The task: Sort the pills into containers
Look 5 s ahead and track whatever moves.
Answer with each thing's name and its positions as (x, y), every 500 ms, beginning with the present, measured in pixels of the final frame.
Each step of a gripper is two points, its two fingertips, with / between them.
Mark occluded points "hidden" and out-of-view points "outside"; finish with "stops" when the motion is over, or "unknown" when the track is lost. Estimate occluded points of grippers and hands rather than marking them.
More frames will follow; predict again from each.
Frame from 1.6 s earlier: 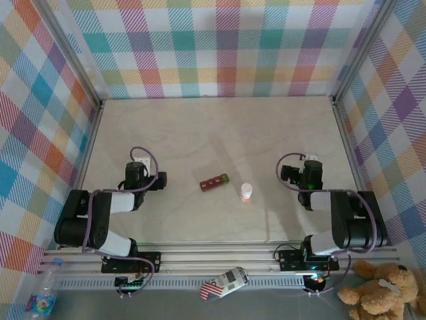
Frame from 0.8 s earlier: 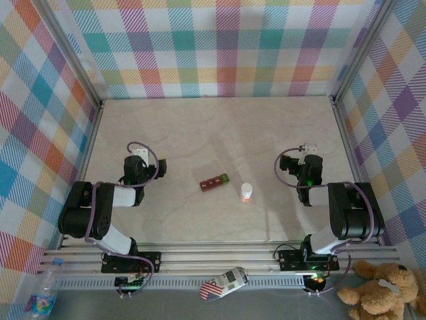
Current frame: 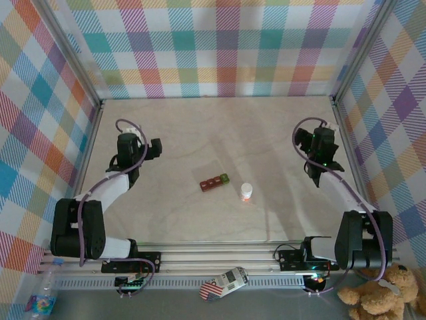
robot's left gripper: (132, 145)/(155, 141) (134, 148)/(153, 136) (134, 160)/(151, 145) stops
robot's right gripper: (302, 133)/(324, 143) (257, 147)/(278, 148) (201, 186)/(221, 182) (190, 192)/(210, 189) (184, 190)/(204, 188) (179, 175)/(199, 172) (203, 167)/(224, 165) (205, 180)/(225, 178) (199, 187)/(220, 185) (205, 192)/(223, 185) (207, 194)/(221, 187)

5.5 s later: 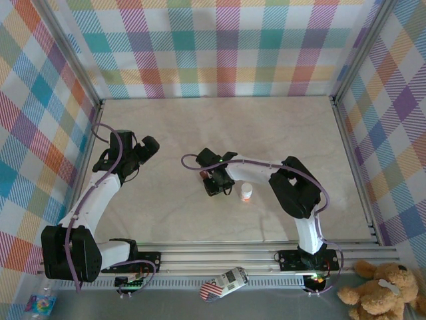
red and green pill organizer: (210, 183) (207, 174) (204, 166) (201, 157) (201, 156) (201, 156) (201, 156) (201, 164) (202, 181) (200, 186) (203, 185)
robot's left gripper: (136, 161)/(153, 145) (159, 147)/(169, 131) (178, 143)/(184, 127) (186, 145)/(193, 129) (191, 148)/(199, 131) (192, 148)/(200, 132) (194, 146)/(202, 130) (190, 141)/(198, 124) (161, 158)/(172, 140) (161, 161)/(172, 142) (162, 161)/(173, 143)
robot's right gripper: (212, 191)/(219, 188) (206, 167)/(213, 165) (201, 166)/(208, 165) (199, 168)/(206, 166) (199, 168)/(206, 167) (199, 168)/(206, 167) (198, 167)/(205, 166) (199, 171)/(206, 170) (205, 190)/(211, 186) (206, 196)/(216, 186) (219, 184)/(230, 175)

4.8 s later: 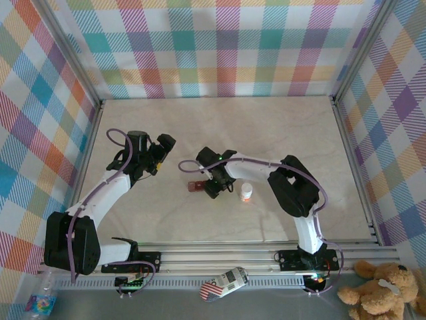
robot's left gripper: (161, 161)/(173, 143) (162, 164)/(176, 147) (165, 177)/(185, 168) (175, 187)/(197, 188) (185, 185)/(206, 190) (182, 183)/(203, 189) (177, 179)/(199, 184) (168, 185)/(191, 187) (169, 186)/(191, 187) (163, 167)/(185, 161) (140, 165)/(157, 150)
robot's right gripper: (214, 192)/(225, 182) (218, 178)/(230, 170) (209, 174)/(223, 169) (208, 177)/(222, 172) (208, 177)/(221, 172) (208, 177)/(221, 173) (208, 177)/(221, 173) (208, 177)/(221, 173) (208, 177)/(221, 173) (207, 173)/(223, 167) (198, 194)/(213, 180)

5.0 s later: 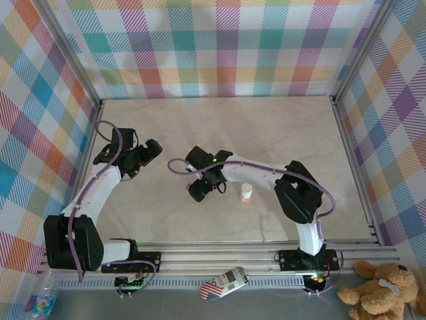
red and green pill organizer: (204, 185) (203, 182) (207, 178) (211, 174) (214, 171) (214, 172) (214, 173) (214, 173) (214, 173) (214, 173) (219, 173)
robot's left gripper: (140, 165)/(158, 150) (142, 166)/(159, 150) (144, 168)/(160, 152) (145, 169)/(161, 153) (147, 170)/(163, 154) (149, 172)/(164, 156) (152, 172)/(167, 157) (164, 174)/(181, 160) (186, 173)/(205, 162) (199, 171)/(219, 162) (205, 170)/(225, 161)
robot's right gripper: (198, 193)/(213, 179) (199, 195)/(213, 178) (201, 185)/(216, 170) (204, 172)/(223, 163) (203, 158)/(222, 154) (202, 162)/(220, 160) (206, 168)/(224, 167) (214, 150)/(236, 150) (243, 161)/(265, 163) (252, 165)/(275, 169) (250, 168)/(271, 171)

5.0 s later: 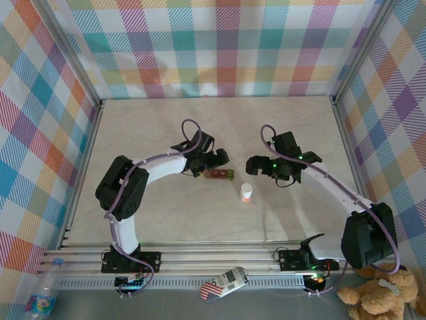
white pill bottle: (246, 192) (246, 192) (246, 192) (246, 192) (246, 192) (247, 192) (248, 191) (247, 168) (247, 145) (242, 132) (233, 132)
robot's left gripper: (205, 170)/(225, 161) (197, 163)/(217, 154) (174, 171)/(194, 160) (176, 167)/(196, 156) (181, 166)/(200, 156) (183, 166)/(201, 155) (187, 163)/(205, 153) (188, 160)/(207, 150) (188, 149)/(208, 145) (195, 142)/(213, 149) (204, 138)/(218, 151)
robot's right gripper: (250, 168)/(271, 171) (248, 175)/(267, 177) (236, 185)/(254, 182) (237, 185)/(255, 182) (239, 191)/(254, 188) (240, 191)/(253, 189) (243, 190)/(251, 189) (232, 156)/(241, 156) (239, 134)/(247, 134) (240, 128)/(248, 128) (232, 128)/(239, 128)

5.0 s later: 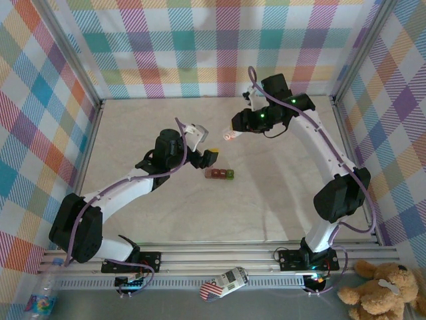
white pill bottle: (233, 132) (226, 138) (220, 142) (222, 143) (223, 143) (223, 143) (222, 143) (216, 141) (221, 143) (225, 143) (226, 142)
robot's left gripper: (204, 139)/(218, 151) (214, 141)/(223, 152) (214, 140)/(224, 153) (215, 141)/(223, 152) (216, 142)/(223, 152) (217, 142)/(225, 153) (218, 145)/(224, 152) (215, 140)/(221, 147) (220, 142)/(226, 148) (223, 145)/(229, 152) (224, 145)/(229, 151)
robot's right gripper: (232, 128)/(239, 128) (224, 134)/(230, 134) (218, 138)/(224, 138) (217, 140)/(223, 141) (217, 141)/(223, 141) (216, 142)/(223, 142) (216, 142)/(223, 143) (229, 138)/(243, 141) (235, 127)/(247, 133) (228, 127)/(238, 133) (226, 130)/(234, 135)

